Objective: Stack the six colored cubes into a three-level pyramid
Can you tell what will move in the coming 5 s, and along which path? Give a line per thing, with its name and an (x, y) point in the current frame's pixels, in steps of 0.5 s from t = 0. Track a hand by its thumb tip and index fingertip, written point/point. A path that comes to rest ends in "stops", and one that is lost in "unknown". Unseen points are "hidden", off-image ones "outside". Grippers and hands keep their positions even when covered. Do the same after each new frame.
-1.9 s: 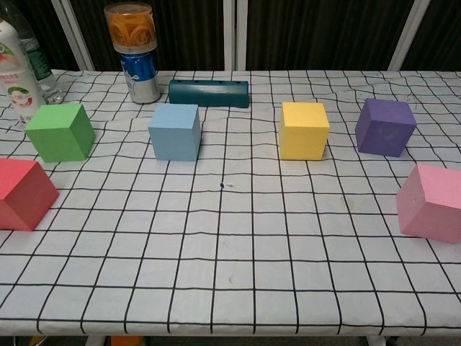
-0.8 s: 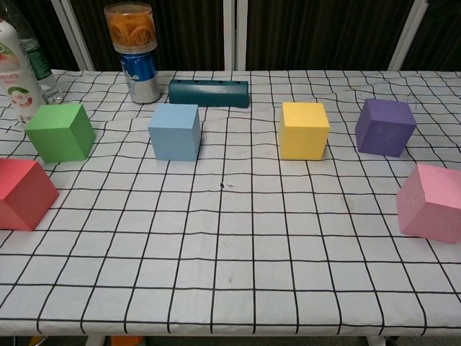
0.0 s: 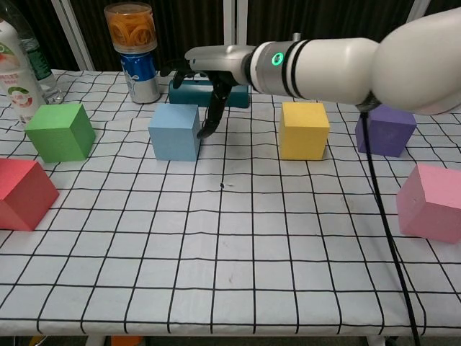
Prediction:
light blue cube: (175, 132) (178, 126) (215, 133) (225, 139) stops
green cube: (61, 133) (61, 133) (61, 133) (61, 133) (61, 133) (61, 133) (61, 133) (83, 127) (141, 121) (166, 133) (177, 134)
left robot hand: outside outside outside outside (9, 118)/(49, 52) (27, 129)/(64, 69) (46, 144)/(78, 95) (72, 139)/(94, 98) (130, 132)/(153, 91) (156, 143)/(179, 104) (170, 145)/(190, 105)
right robot hand: (198, 136)/(161, 74) (180, 138)/(154, 86) (218, 145)/(191, 91) (242, 139)/(211, 83) (377, 123)/(351, 61) outside outside outside outside outside outside

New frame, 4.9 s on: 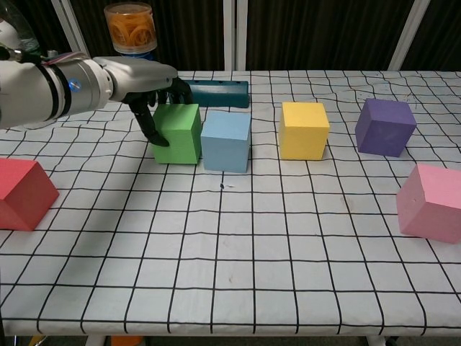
green cube: (176, 133) (183, 136) (185, 140) stops
left robot hand: (168, 144)/(189, 105) (177, 148)/(195, 107) (180, 151)/(199, 110) (181, 152)/(201, 111) (180, 154)/(209, 102) (179, 155)/(215, 94) (182, 155)/(217, 94) (185, 157)/(220, 96) (149, 141)/(185, 72) (129, 134)/(167, 66) (149, 137)/(191, 75)

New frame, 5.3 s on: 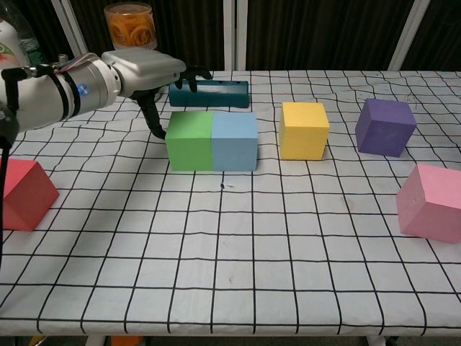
yellow cube: (303, 130) (303, 130) (303, 130) (303, 130) (299, 130) (286, 136) (278, 140) stops
left robot hand: (166, 137)/(211, 78) (166, 131)/(202, 67) (84, 105)/(124, 19) (46, 106)/(82, 33) (37, 106)/(71, 35) (35, 107)/(69, 36) (34, 108)/(68, 37) (35, 110)/(70, 38) (32, 108)/(68, 36) (10, 30)/(36, 0) outside
right robot hand: outside outside (368, 116)/(341, 52) (315, 133)/(292, 73) (298, 134)/(277, 77) (286, 140)/(262, 82) (276, 146)/(251, 88) (273, 149)/(249, 92) (276, 149)/(250, 90) (355, 99)/(333, 33) outside

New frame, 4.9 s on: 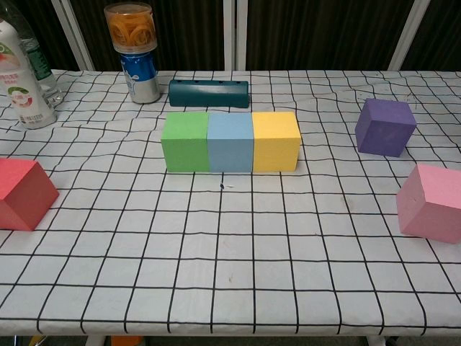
red cube: (17, 195) (17, 195) (21, 186) (77, 113) (158, 95) (187, 98) (187, 102) (188, 102) (197, 97) (207, 98) (205, 103)
left robot hand: outside (0, 198)/(23, 141) (0, 195)/(28, 148) (61, 130)/(83, 75) (147, 109)/(164, 54) (177, 109)/(197, 54) (168, 113)/(205, 51) (162, 110)/(200, 56) (176, 108)/(205, 50) (188, 110)/(213, 50) (187, 115)/(213, 59)

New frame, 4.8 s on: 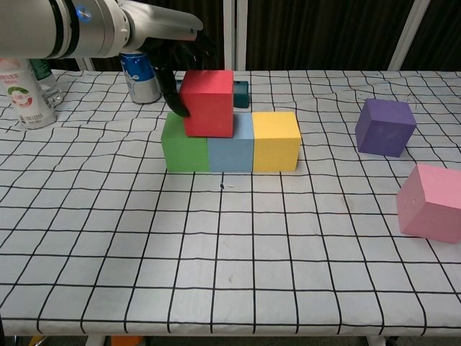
purple cube: (385, 128) (385, 128) (385, 128) (385, 128) (385, 128) (385, 128) (385, 128) (385, 128) (385, 128) (382, 126) (362, 88)
left robot hand: (189, 115)/(215, 58) (184, 115)/(210, 61) (183, 118)/(207, 66) (183, 118)/(207, 67) (182, 119)/(208, 68) (179, 119)/(212, 64) (175, 115)/(214, 54) (110, 74)/(134, 21) outside outside outside
right robot hand: outside outside outside outside outside outside outside outside (404, 131)/(388, 71) (392, 132)/(375, 76) (371, 92)/(356, 39)

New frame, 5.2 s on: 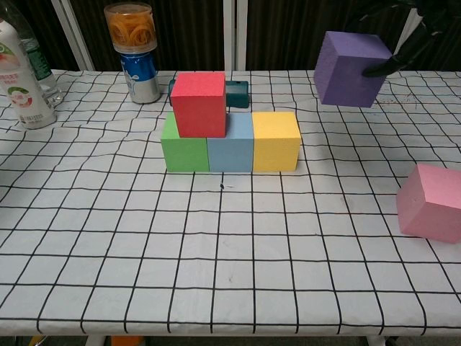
purple cube: (352, 69) (274, 97) (256, 101) (251, 102) stops
right robot hand: (363, 73)/(349, 20) (283, 99)/(243, 37) (262, 104)/(225, 45) (256, 105)/(223, 45) (256, 106)/(224, 46) (256, 107)/(224, 46) (254, 107)/(223, 45) (254, 105)/(225, 43) (254, 107)/(225, 45) (257, 112)/(227, 49) (272, 111)/(241, 47)

